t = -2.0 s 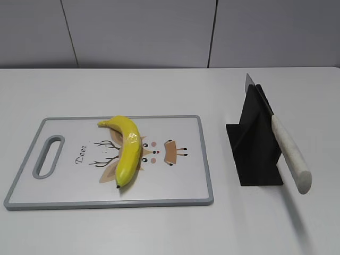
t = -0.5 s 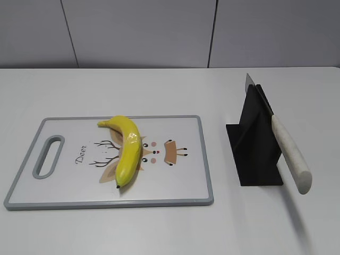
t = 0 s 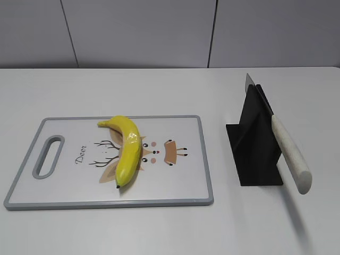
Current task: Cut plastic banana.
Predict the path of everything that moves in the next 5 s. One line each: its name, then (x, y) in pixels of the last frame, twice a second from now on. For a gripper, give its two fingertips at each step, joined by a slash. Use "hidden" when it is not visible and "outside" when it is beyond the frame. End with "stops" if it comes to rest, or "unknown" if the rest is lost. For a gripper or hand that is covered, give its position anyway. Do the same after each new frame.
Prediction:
white-handled knife: (276, 130) (276, 130) (276, 130) (276, 130) (276, 130) (276, 130) (276, 130) (276, 130) (276, 130) (278, 128) (284, 119)
robot's right gripper: outside outside outside (339, 133)/outside (284, 152)/(317, 147) (276, 162)/(307, 159) (275, 163)/(298, 162) (282, 163)/(293, 163) (282, 162)/(293, 162) (283, 160)/(294, 161) (290, 148)/(302, 148)

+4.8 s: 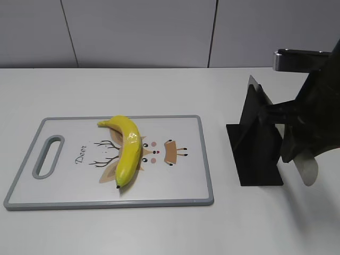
white-handled knife: (282, 126) (287, 108) (292, 82) (294, 58) (286, 35) (234, 15) (178, 67) (153, 92) (138, 104) stops
robot's left gripper: outside outside outside outside outside outside outside (10, 27)/(16, 64) (65, 85)/(61, 112) (73, 97)/(70, 119) (71, 109)/(70, 109)
robot's right gripper: (287, 153)/(299, 154) (291, 127)/(303, 127) (304, 84)/(317, 84) (308, 49)/(321, 50) (309, 38)/(322, 37) (260, 16)/(268, 11) (210, 75)/(214, 69) (191, 101)/(193, 93) (180, 101)/(181, 94) stops

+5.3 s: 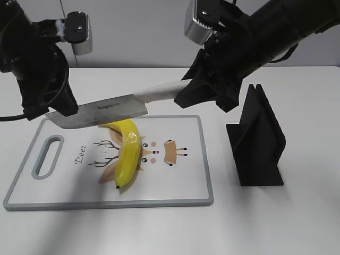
white-handled knife: (139, 103) (142, 104) (151, 109) (156, 123) (157, 115) (156, 83) (172, 65) (196, 51) (219, 37) (249, 54) (279, 74)
robot's left gripper: (71, 109)/(71, 110) (72, 110)/(72, 110) (81, 98)/(81, 98) (100, 133)/(100, 133) (101, 127)/(101, 127) (87, 79)/(87, 79) (81, 67)/(82, 75) (61, 3)/(79, 33) outside/(7, 61) outside outside
robot's right gripper: (180, 101)/(181, 94) (189, 105)/(189, 97) (202, 102)/(201, 94) (203, 140)/(202, 134) (205, 131)/(204, 124) (210, 85)/(210, 76) (213, 79)/(213, 71) (219, 76)/(220, 68) (239, 51)/(247, 48) (281, 77)/(292, 76) (303, 104)/(314, 105)

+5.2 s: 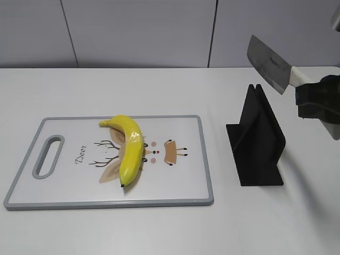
white-handled knife: (294, 84) (290, 100) (288, 112) (282, 121) (277, 129) stops
robot's right gripper: (304, 106)/(315, 106) (298, 121)/(308, 121) (296, 131)/(307, 131) (284, 156)/(294, 157) (273, 157)/(296, 157) (274, 110)/(311, 105) outside outside outside outside outside

